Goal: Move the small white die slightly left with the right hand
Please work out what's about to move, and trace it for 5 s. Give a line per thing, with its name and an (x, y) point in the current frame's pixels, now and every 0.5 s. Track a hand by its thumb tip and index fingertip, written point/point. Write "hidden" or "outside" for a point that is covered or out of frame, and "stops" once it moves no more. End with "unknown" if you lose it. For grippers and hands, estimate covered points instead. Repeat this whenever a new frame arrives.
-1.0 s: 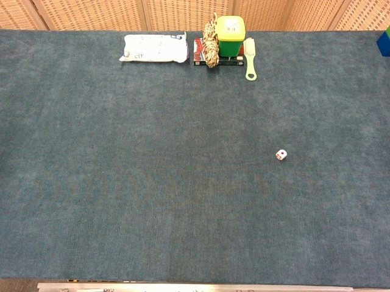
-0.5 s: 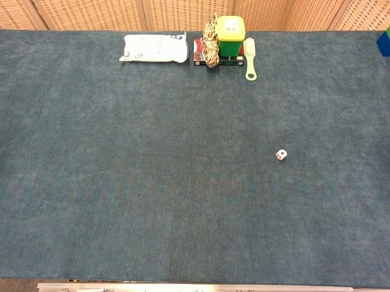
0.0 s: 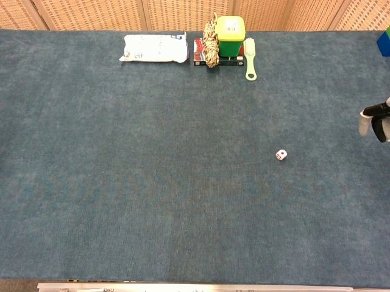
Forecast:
small white die: (281, 155) (281, 155) (281, 155) (281, 155) (281, 155) (281, 155) (280, 156) (278, 160) (277, 162) stops
right robot hand: (386, 122)/(363, 134) (362, 127)/(339, 140) (340, 131)/(320, 145) (324, 133)/(307, 148) (312, 133)/(296, 147) (303, 135)/(288, 148) (298, 138)/(284, 151) (295, 141)/(280, 154) (301, 146)/(285, 160) (303, 153)/(288, 166) (299, 154)/(285, 166)

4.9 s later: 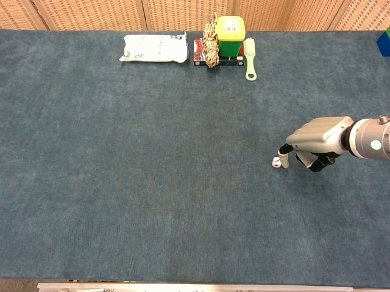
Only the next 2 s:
small white die: (277, 162) (271, 160) (264, 159) stops
right robot hand: (300, 154)/(286, 167) (294, 151)/(279, 164) (285, 147)/(270, 160) (323, 121)/(299, 129) outside

